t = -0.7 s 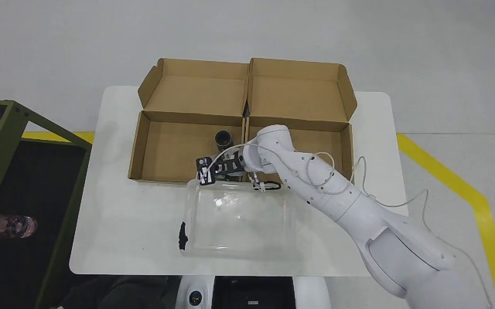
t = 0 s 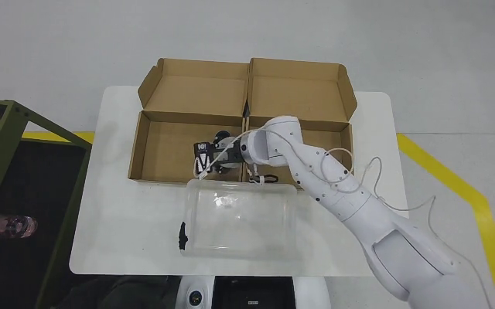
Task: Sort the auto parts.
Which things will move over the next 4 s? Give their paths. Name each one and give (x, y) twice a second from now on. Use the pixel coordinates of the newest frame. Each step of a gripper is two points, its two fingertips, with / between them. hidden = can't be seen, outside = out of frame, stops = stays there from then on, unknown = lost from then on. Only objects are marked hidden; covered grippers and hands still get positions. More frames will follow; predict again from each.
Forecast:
robot's right gripper: (204, 170)/(202, 148) (202, 172)/(202, 145) (225, 177)/(231, 148) (261, 185)/(280, 147) (296, 178)/(327, 142) (330, 180)/(377, 146) (348, 176)/(400, 146) stops

